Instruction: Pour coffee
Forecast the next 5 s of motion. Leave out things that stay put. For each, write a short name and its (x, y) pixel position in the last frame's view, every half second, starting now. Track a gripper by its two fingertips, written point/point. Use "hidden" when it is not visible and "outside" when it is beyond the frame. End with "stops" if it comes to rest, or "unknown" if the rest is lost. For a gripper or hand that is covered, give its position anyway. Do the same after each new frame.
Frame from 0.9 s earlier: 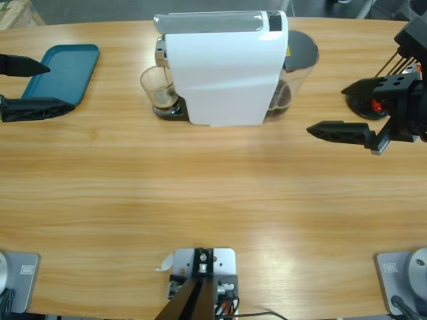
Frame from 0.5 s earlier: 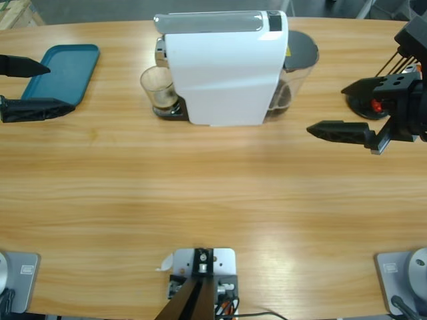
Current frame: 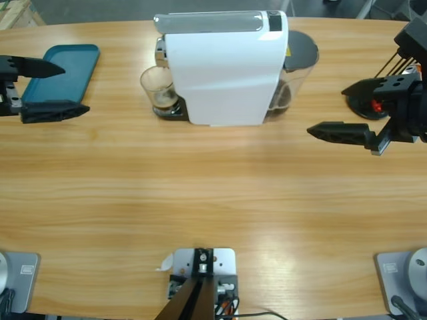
robot's left gripper: (42, 65)/(62, 104) (85, 60)/(100, 101) (110, 61)/(125, 98) (123, 63)/(136, 97) (131, 61)/(143, 93) (142, 65)/(154, 96) (152, 57)/(164, 88) (153, 58)/(165, 88) (152, 69)/(164, 98) (150, 73)/(161, 96) (148, 72)/(162, 98)
robot's right gripper: (326, 131)/(360, 94) (325, 132)/(360, 95) (312, 137)/(345, 103) (304, 131)/(337, 99) (303, 130)/(336, 99) (299, 129)/(332, 99) (293, 130)/(325, 101) (294, 130)/(325, 102) (294, 129)/(326, 101) (293, 126)/(324, 99) (293, 125)/(324, 98)

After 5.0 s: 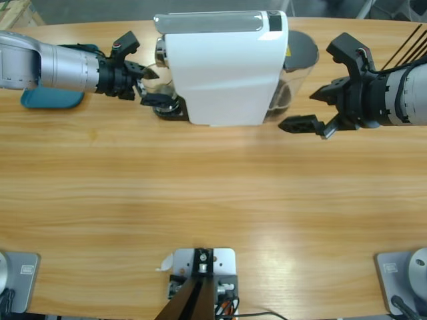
clear glass cup: (161, 87) (161, 87) (159, 86) (152, 82) (145, 77) (93, 71) (45, 53) (56, 58) (57, 60) stops
robot's left gripper: (148, 72)/(162, 98) (146, 70)/(161, 96) (145, 66)/(160, 89) (151, 76)/(151, 76) (141, 66)/(141, 66) (87, 60)/(87, 60) (34, 41)/(34, 41) (46, 49)/(46, 49) (35, 51)/(63, 51) (30, 52)/(60, 52) outside/(32, 36)
robot's right gripper: (293, 125)/(324, 98) (293, 125)/(324, 98) (293, 125)/(324, 98) (292, 123)/(323, 96) (292, 122)/(321, 98) (292, 122)/(321, 97) (293, 123)/(321, 98) (288, 124)/(317, 100) (285, 126)/(317, 99) (286, 125)/(318, 99) (313, 127)/(347, 98)

